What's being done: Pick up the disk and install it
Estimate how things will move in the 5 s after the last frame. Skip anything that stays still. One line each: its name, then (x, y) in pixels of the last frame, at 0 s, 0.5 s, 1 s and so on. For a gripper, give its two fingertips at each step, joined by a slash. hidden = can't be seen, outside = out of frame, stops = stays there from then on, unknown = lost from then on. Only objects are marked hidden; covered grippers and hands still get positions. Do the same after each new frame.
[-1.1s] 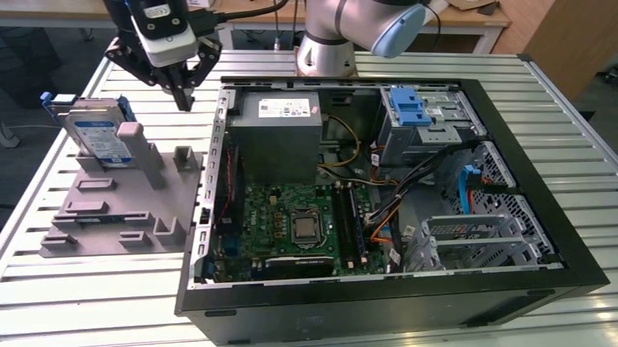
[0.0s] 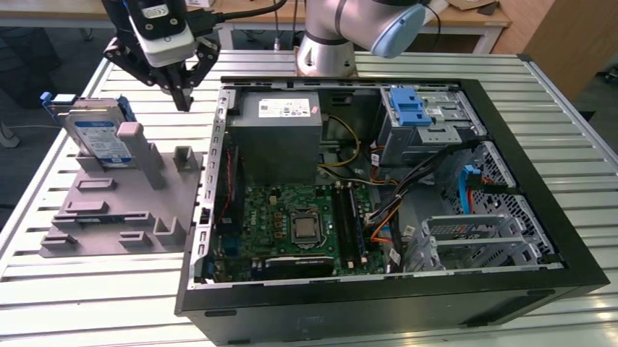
gripper: (188, 110)/(188, 110) (187, 110)/(187, 110) (184, 110)/(183, 110) (180, 110)/(180, 110) (178, 110)/(177, 110) (175, 110)/(175, 110) (173, 111)/(173, 111) (171, 111)/(171, 111) (169, 111)/(169, 111) stops

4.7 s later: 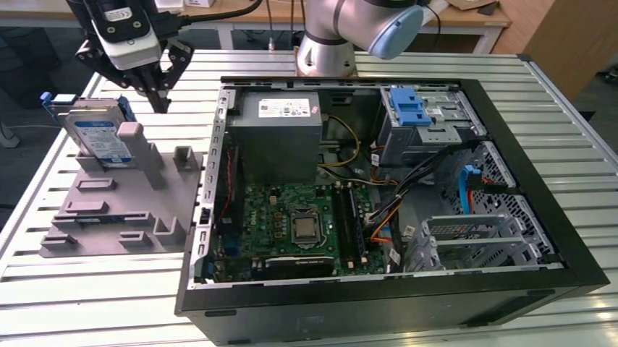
gripper: (166, 112)/(166, 112) (164, 112)/(163, 112) (161, 112)/(161, 112) (159, 113)/(158, 113) (155, 111)/(155, 111) (148, 106)/(148, 106) (137, 103)/(136, 103) (134, 101)/(133, 101) (134, 101)/(133, 101) (131, 101)/(131, 101) (125, 101)/(125, 101)

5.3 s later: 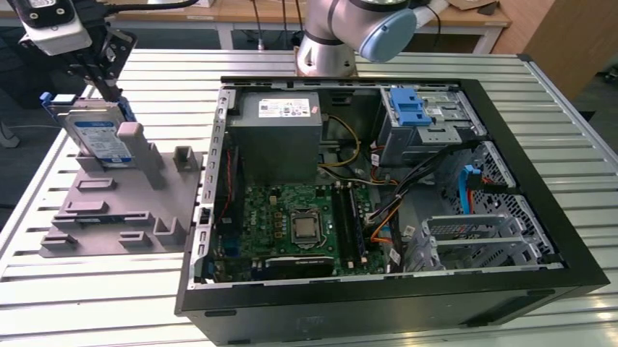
gripper: (119, 101)/(119, 101) (111, 99)/(110, 99) (103, 98)/(102, 98) (95, 98)/(95, 98) (86, 95)/(85, 95) (74, 94)/(73, 94) (64, 93)/(63, 93) stops

